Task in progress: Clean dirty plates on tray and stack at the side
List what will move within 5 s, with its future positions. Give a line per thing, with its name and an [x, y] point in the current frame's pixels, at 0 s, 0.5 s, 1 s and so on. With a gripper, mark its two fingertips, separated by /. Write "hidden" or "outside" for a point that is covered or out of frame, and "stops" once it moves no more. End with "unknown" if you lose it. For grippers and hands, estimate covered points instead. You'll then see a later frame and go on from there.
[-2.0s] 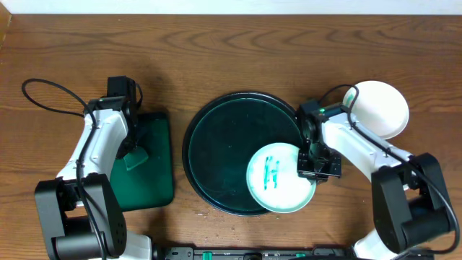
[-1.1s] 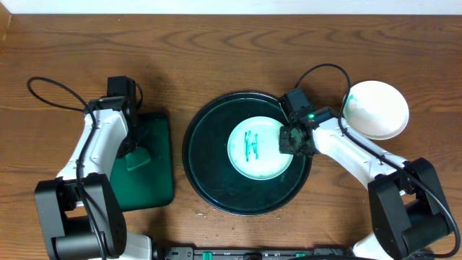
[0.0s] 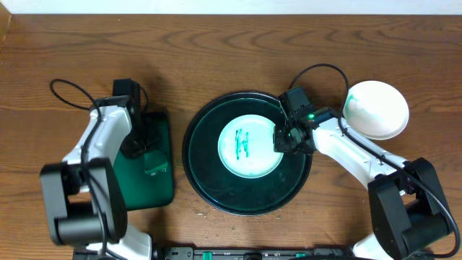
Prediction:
pale green plate with green stains: [250, 146] [249, 146] [248, 147] [246, 148] [247, 149] [232, 139] [215, 141] [213, 142] [210, 143] stops
green sponge: [153, 157] [177, 144] [200, 132] [233, 149] [256, 152] [240, 137] [219, 137] [218, 139] [212, 141] [202, 145] [200, 150]
round black tray: [247, 153] [247, 153] [247, 153] [247, 153] [247, 153] [247, 152] [244, 150] [242, 149] [239, 149] stops
robot's left gripper: [146, 150]/[147, 150] [137, 138]/[138, 137] [190, 125]/[191, 124] [236, 148]/[237, 148] [262, 147]/[263, 147] [237, 131]/[239, 130] [211, 135]/[212, 134] [209, 136]/[210, 136] [206, 137]/[207, 136] [188, 148]/[189, 148] [193, 150]/[194, 149]
robot's right gripper: [282, 145]/[282, 145] [282, 145]/[282, 145] [280, 146]/[280, 146] [278, 149]/[278, 149] [278, 149]/[278, 149] [278, 151]/[278, 151] [275, 147]/[277, 147] [240, 136]/[251, 138] [237, 137]/[237, 137] stops

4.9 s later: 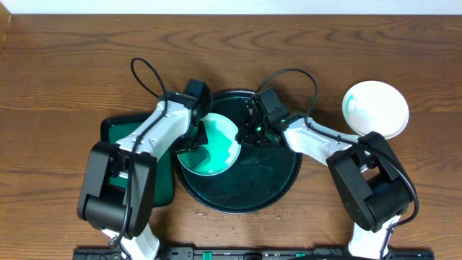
pale green plate with green stains: [208, 144] [208, 144] [209, 142] [209, 141] [213, 138] [234, 137] [256, 136] [259, 111] [266, 105] [262, 101] [257, 98]
green sponge: [195, 150] [214, 149] [215, 144] [188, 143] [165, 144] [155, 150] [145, 157] stops
robot's left gripper: [187, 150]/[188, 150] [222, 146]/[223, 146] [216, 137]/[217, 137] [186, 141]/[187, 141] [153, 135]/[154, 134] [130, 141]/[131, 141] [138, 152]/[144, 149] [133, 153]/[151, 145] stops
robot's right gripper: [238, 139]/[238, 139] [239, 139]/[239, 139] [239, 140]/[239, 140] [239, 140]/[239, 140] [239, 140]/[239, 140] [263, 145]/[263, 145] [284, 127]/[284, 127] [281, 92]/[281, 92] [274, 86]/[274, 86] [258, 87]/[258, 87] [254, 89]/[254, 89]

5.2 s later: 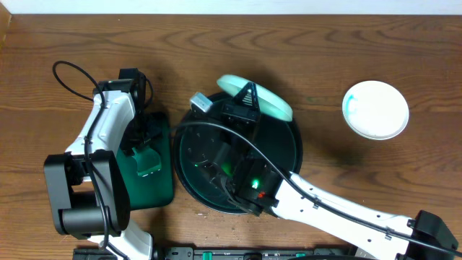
pale green plate with green stains: [255, 97] [254, 100] [256, 103] [332, 92] [367, 102] [383, 108] [376, 108] stops
robot's left gripper: [133, 153]/[151, 144] [133, 153]/[151, 144] [134, 152]/[151, 144] [134, 151]/[151, 142] [134, 151]/[151, 142] [134, 151]/[152, 141] [134, 151]/[152, 141] [130, 152]/[155, 140] [121, 143]/[147, 128] [92, 143]/[123, 125] [74, 175]/[109, 157]
robot's right gripper: [251, 86]/[251, 86] [263, 95]/[263, 95] [287, 89]/[287, 89] [372, 97]/[372, 97] [422, 125]/[422, 125] [411, 128]/[411, 128] [385, 116]/[399, 134] [375, 94]/[401, 116] [370, 91]/[406, 105] [380, 86]/[423, 94] [381, 89]/[425, 97]

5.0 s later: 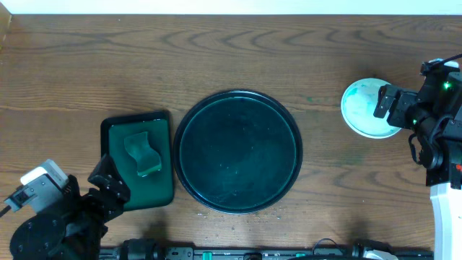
robot's left gripper: [74, 175]/[109, 157] [76, 178]/[110, 159] [77, 180]/[111, 162] [74, 178]/[109, 160] [47, 150]/[84, 134] [74, 151]/[106, 140] [90, 142]/[117, 135] [95, 143]/[121, 136] [116, 156]/[137, 143] stops
robot's right gripper: [381, 89]/[425, 97] [381, 91]/[425, 99] [379, 96]/[423, 105] [378, 101]/[421, 110] stops

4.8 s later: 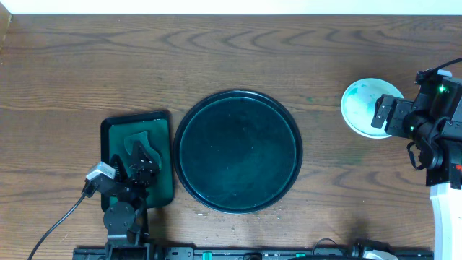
robot's right gripper: [378, 101]/[421, 110] [378, 101]/[421, 110] [379, 101]/[423, 110] [383, 125]/[432, 132] [364, 136]/[406, 139] [343, 141]/[380, 139] [336, 148]/[372, 147] stops

